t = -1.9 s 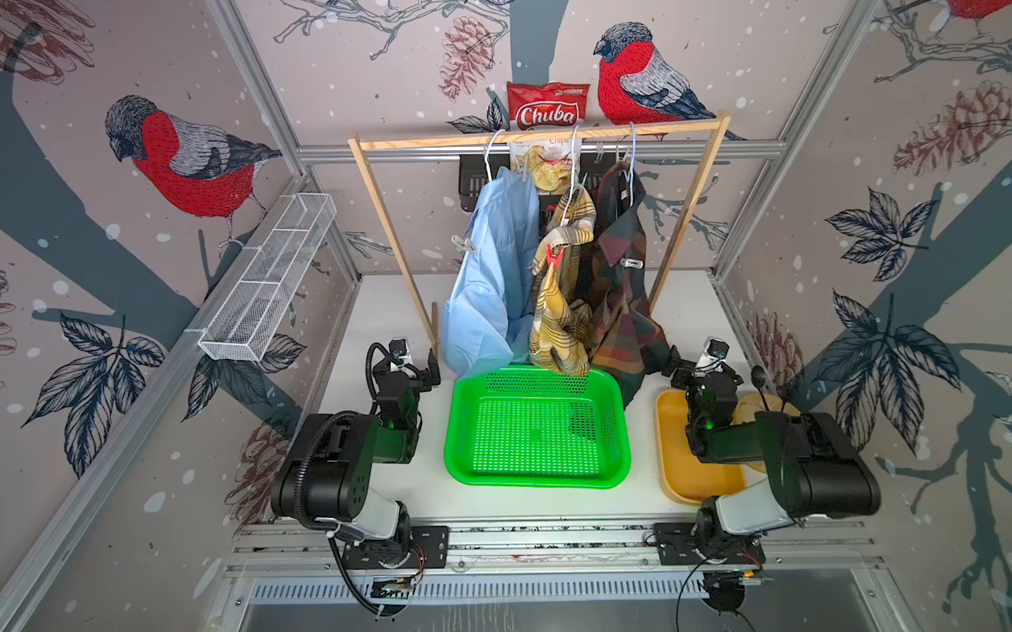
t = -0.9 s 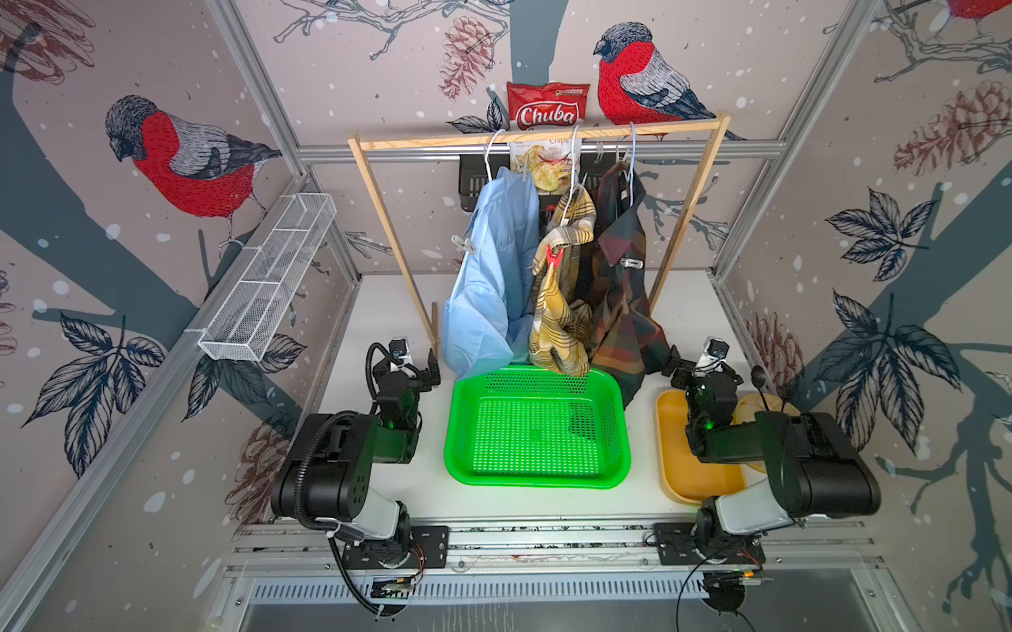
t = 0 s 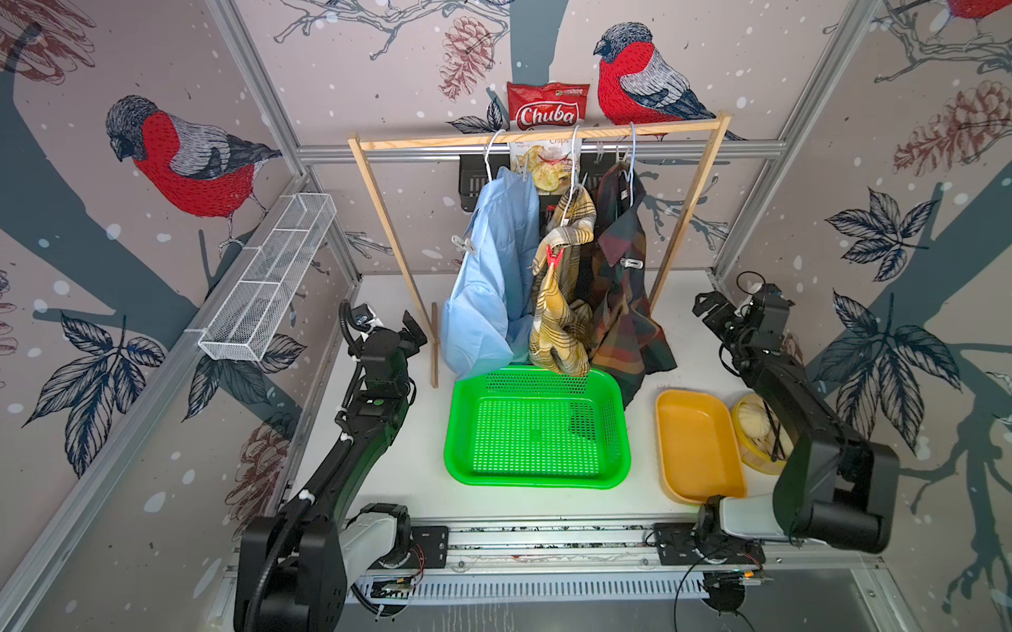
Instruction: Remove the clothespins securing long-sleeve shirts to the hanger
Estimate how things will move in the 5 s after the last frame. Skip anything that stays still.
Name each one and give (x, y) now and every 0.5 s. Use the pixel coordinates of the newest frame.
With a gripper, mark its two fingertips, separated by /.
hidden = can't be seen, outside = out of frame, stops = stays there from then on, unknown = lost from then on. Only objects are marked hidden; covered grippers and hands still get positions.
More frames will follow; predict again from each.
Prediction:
dark multicolour plaid shirt: (626, 291) (626, 291) (620, 288) (620, 287) (621, 286) (620, 288) (621, 292) (632, 299) (641, 303) (649, 304) (660, 299)
light blue wire hanger: (631, 186) (631, 186) (631, 186) (632, 186) (636, 185) (637, 185) (629, 183) (645, 190) (661, 191) (676, 189) (692, 178)
white clothespin: (631, 264) (631, 264) (632, 264) (635, 263) (639, 262) (642, 258) (642, 256) (665, 270) (687, 274) (710, 272) (730, 263)
pale grey clothespin: hidden hidden hidden hidden hidden hidden hidden (610, 167) (617, 166) (629, 162) (643, 149)
green plastic basket: (538, 427) (538, 427) (538, 427) (538, 427) (538, 427) (539, 433) (538, 446) (540, 450) (544, 456) (549, 462) (549, 463)
robot's left gripper: (367, 333)/(406, 314) (410, 326)/(448, 326) (493, 327)/(524, 350) (496, 343)/(527, 373) (496, 345)/(528, 376) (499, 345)/(531, 376) (504, 348)/(535, 379) (513, 354)/(542, 386) (493, 342)/(526, 373) (537, 413)/(560, 444) (576, 425)/(602, 446)
robot's right gripper: (699, 295)/(724, 321) (673, 276)/(706, 291) (608, 290)/(641, 295) (625, 284)/(653, 292) (624, 280)/(630, 281) (631, 276)/(634, 277) (634, 275)/(637, 275) (664, 287)/(667, 287) (673, 302)/(676, 302) (695, 292)/(698, 293) (707, 281)/(710, 282)

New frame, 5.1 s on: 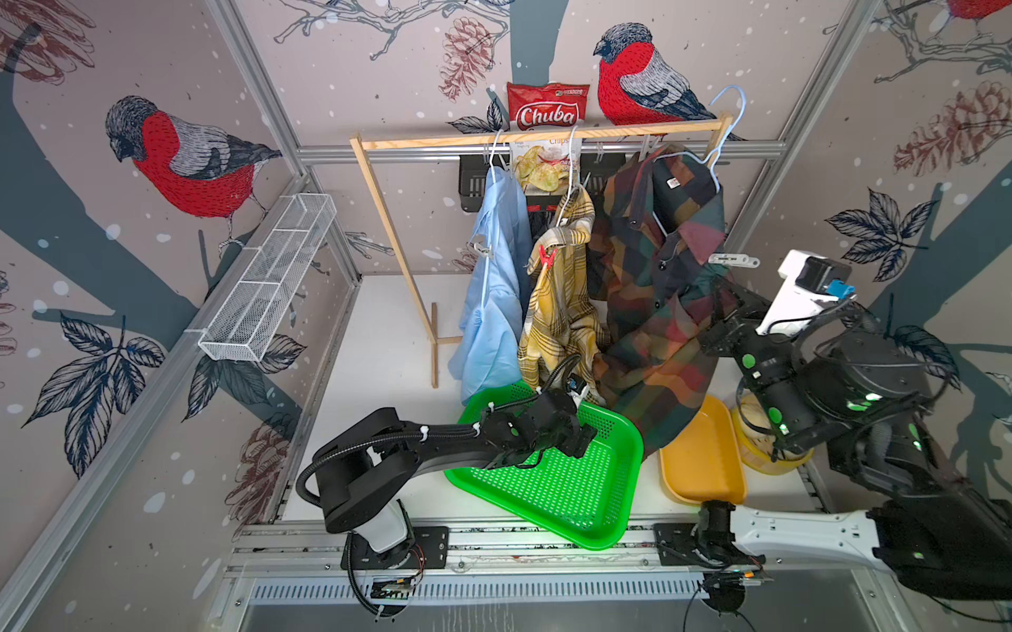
dark multicolour plaid shirt: (663, 297) (686, 278) (709, 285) (714, 292) (696, 312) (700, 318) (707, 320) (701, 284) (649, 266) (615, 280) (597, 294)
light blue wire hanger: (696, 175) (723, 147) (731, 131) (737, 137) (720, 170) (721, 186) (720, 197) (708, 141) (650, 112) (609, 133) (587, 160)
white clothespin: (734, 261) (778, 224) (811, 182) (829, 197) (808, 238) (816, 257) (829, 268) (836, 221) (780, 201) (718, 212) (682, 230)
pale grey clothespin: (647, 145) (670, 115) (670, 114) (665, 119) (626, 149) (623, 162) (615, 171) (584, 122) (522, 90) (496, 108) (485, 132)
green plastic basket: (549, 463) (559, 437) (570, 420) stops
yellow plaid shirt: (560, 297) (560, 288) (557, 282) (558, 281) (562, 278) (563, 277) (559, 276) (556, 274) (546, 273) stops
robot's left gripper: (569, 415)/(596, 433) (572, 384)/(599, 395) (585, 377)/(614, 394) (549, 365)/(582, 384) (553, 351)/(587, 369) (550, 332)/(586, 348) (543, 317)/(579, 331) (541, 339)/(575, 353) (541, 346)/(574, 360) (524, 356)/(559, 369) (515, 368)/(550, 380)
robot's right gripper: (715, 277)/(718, 278) (769, 246)/(772, 247) (787, 204)/(790, 205) (823, 210)/(825, 210) (790, 258)/(792, 258) (810, 278)/(812, 278) (801, 292)/(803, 292) (815, 247)/(816, 246) (763, 224)/(764, 223) (691, 249)/(693, 248) (674, 228)/(676, 227)

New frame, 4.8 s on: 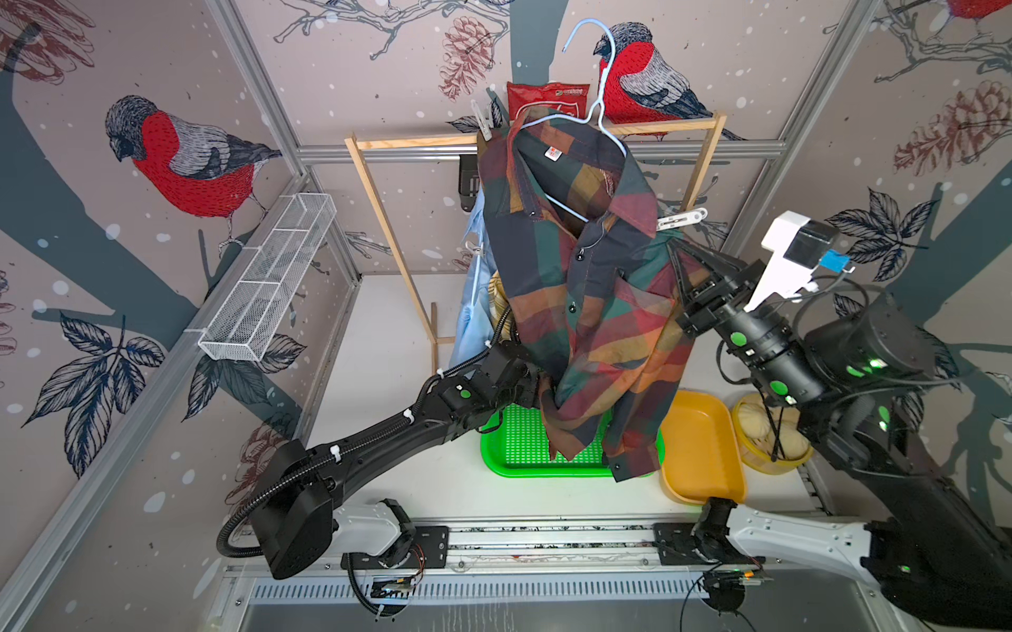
dark multicolour plaid shirt: (596, 289) (597, 301) (599, 311) (607, 319) (607, 322) (606, 329) (606, 335) (609, 337) (615, 334) (618, 333) (624, 325)
light blue wire hanger: (585, 147) (590, 179) (597, 207) (606, 217) (610, 220) (610, 231) (610, 242) (619, 244) (633, 239) (637, 237) (641, 225)
white clothespin: (681, 220) (683, 245) (687, 269) (699, 283) (701, 286) (693, 294) (686, 302) (689, 302) (699, 298) (702, 294) (710, 282)
pale grey clothespin: (482, 120) (488, 149) (495, 174) (502, 182) (509, 185) (514, 192) (520, 199) (533, 199) (551, 194) (555, 191) (560, 182)
yellow plaid shirt: (546, 276) (547, 278) (549, 280) (552, 280) (553, 279) (556, 277) (560, 276) (569, 271) (581, 264) stops
robot's left gripper: (514, 367)/(549, 379) (515, 368)/(550, 380) (515, 371)/(550, 384) (516, 382)/(552, 402) (490, 390)/(528, 408) (484, 386)/(524, 403) (509, 399)/(545, 421) (504, 390)/(534, 417) (489, 390)/(515, 420) (485, 390)/(513, 419) (486, 398)/(513, 427)
robot's right gripper: (672, 239)/(674, 238) (663, 241)/(664, 240) (679, 288)/(680, 286) (691, 299)/(692, 298) (688, 301)/(689, 300) (690, 316)/(691, 315) (673, 322)/(675, 321) (677, 316)/(679, 315) (691, 311)/(692, 311) (692, 308)/(694, 307) (698, 296)/(700, 295)

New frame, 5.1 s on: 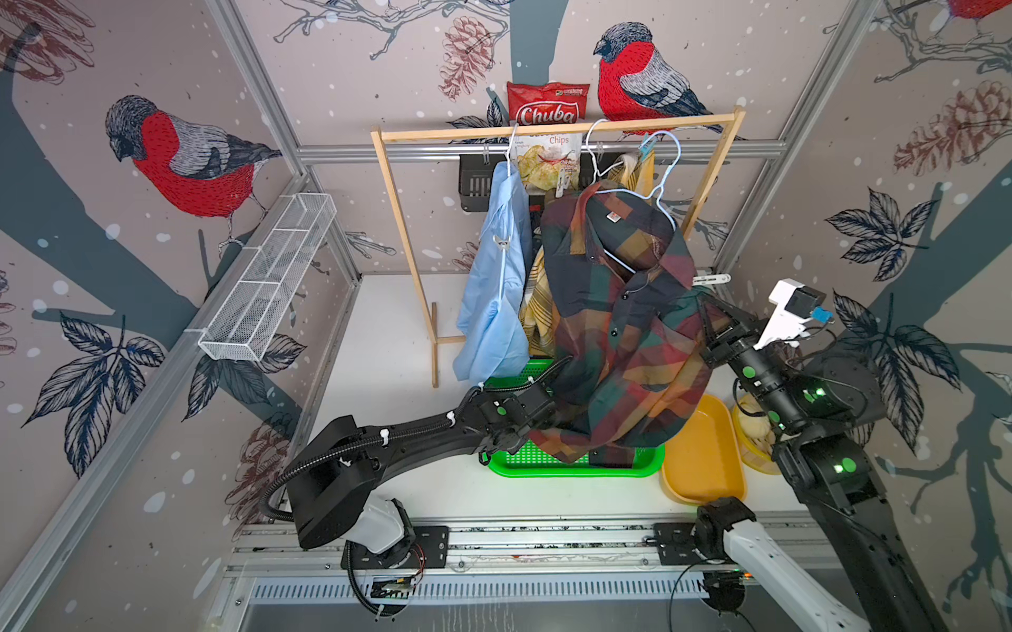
dark multicolour plaid shirt: (625, 324) (626, 316) (629, 313) (623, 316) (626, 330) (626, 346) (623, 363) (619, 371) stops
light blue wire hanger: (642, 223) (647, 204) (652, 199) (645, 204) (645, 223) (633, 246) (617, 269) (609, 280) (605, 283) stops
white clothespin: (712, 280) (716, 261) (721, 259) (712, 262) (713, 283) (713, 309) (703, 330) (694, 341) (687, 345) stops
pale grey clothespin: (561, 180) (568, 163) (571, 160) (566, 160) (564, 175) (548, 202) (530, 227) hidden hidden hidden hidden
robot's left gripper: (486, 398)/(513, 428) (489, 396)/(515, 426) (489, 395)/(514, 425) (504, 392)/(532, 423) (518, 367)/(554, 395) (518, 321)/(561, 346) (506, 285)/(555, 311) (535, 265)/(579, 299) (535, 223)/(570, 256) (560, 236)/(581, 270) (551, 231)/(572, 267)
robot's right gripper: (700, 293)/(701, 293) (706, 276)/(707, 275) (710, 273)/(711, 273) (700, 277)/(701, 277) (701, 298)/(703, 297) (702, 324)/(703, 323) (698, 346)/(699, 345) (684, 358)/(685, 357) (677, 362)/(678, 360) stops

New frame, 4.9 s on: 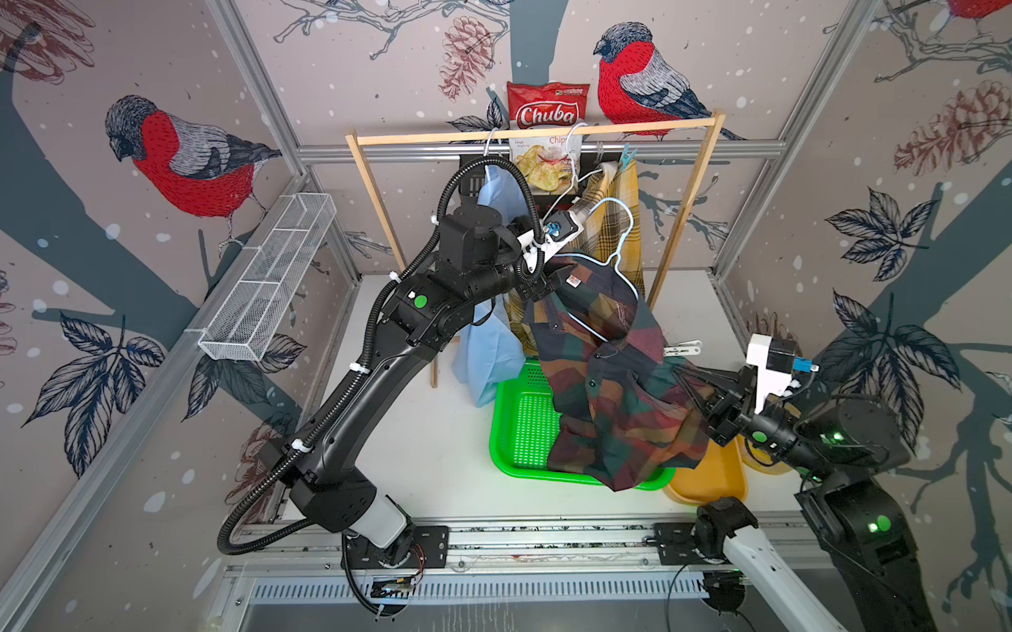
dark multicolour plaid shirt: (615, 378) (615, 378) (641, 369) (659, 364) (646, 375) (604, 367) (591, 362) (590, 370) (602, 382) (606, 388) (594, 395)
light blue wire hanger: (602, 289) (601, 291) (638, 287) (658, 290) (608, 312) (542, 302) (525, 299) (531, 305) (588, 325) (597, 334) (586, 349)
white clothespin: (681, 349) (681, 351) (740, 333) (776, 319) (713, 312) (628, 278) (602, 267) (618, 280) (666, 299) (674, 307) (650, 321)
robot's left gripper: (550, 227)/(572, 264) (562, 255)/(568, 266) (572, 269)/(573, 272) (597, 276)/(599, 278) (547, 317)/(549, 319) (495, 315)/(497, 317) (482, 319)/(483, 320) (487, 326)/(489, 327) (535, 343)/(537, 344) (563, 353)/(565, 356) (535, 367)/(536, 368)
robot's right gripper: (673, 367)/(674, 365) (672, 368)/(673, 366) (673, 372)/(686, 353) (701, 364)/(727, 335) (679, 363)/(703, 343) (677, 355)/(700, 338) (693, 341)/(718, 348) (679, 337)/(701, 350) (634, 362)/(655, 370) (632, 363)/(653, 372) (620, 376)/(642, 385)

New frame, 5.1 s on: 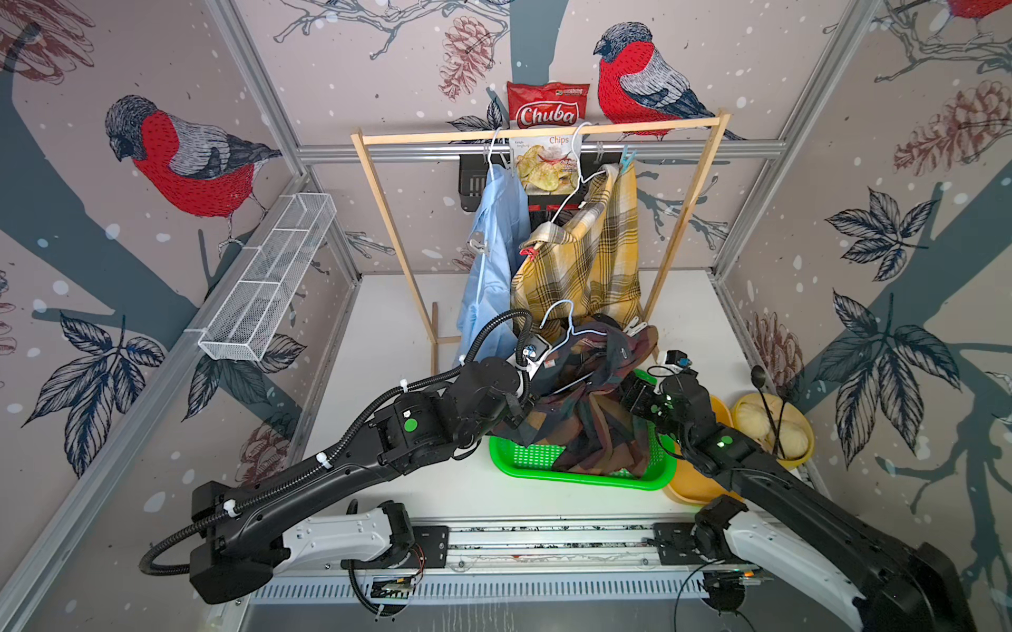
light blue wire hanger: (577, 354) (551, 345) (544, 349) (547, 354) (553, 359) (560, 362) (577, 363) (585, 367) (591, 359) (602, 379) (617, 403)
white clothespin: (636, 325) (599, 313) (590, 315) (593, 322) (602, 327) (612, 333) (634, 341) (643, 347) (643, 331) (650, 344) (653, 360)
yellow plastic tray: (699, 446) (699, 446) (699, 446) (699, 446) (699, 441) (693, 406) stops
robot's left gripper: (530, 370)/(532, 372) (505, 364)/(507, 365) (503, 370)/(504, 371) (507, 377)/(509, 378) (516, 382)/(518, 383) (525, 386)/(526, 387) (547, 389)/(548, 390) (559, 392)/(560, 393) (554, 376)/(556, 377) (564, 380)/(565, 381) (579, 407)/(580, 408)
robot's right gripper: (616, 379)/(637, 387) (588, 370)/(608, 378) (625, 342)/(650, 355) (683, 376)/(705, 408) (672, 367)/(687, 398) (675, 335)/(688, 363) (677, 326)/(694, 347) (661, 327)/(665, 334) (663, 322)/(680, 341) (684, 326)/(697, 350) (674, 351)/(685, 373)

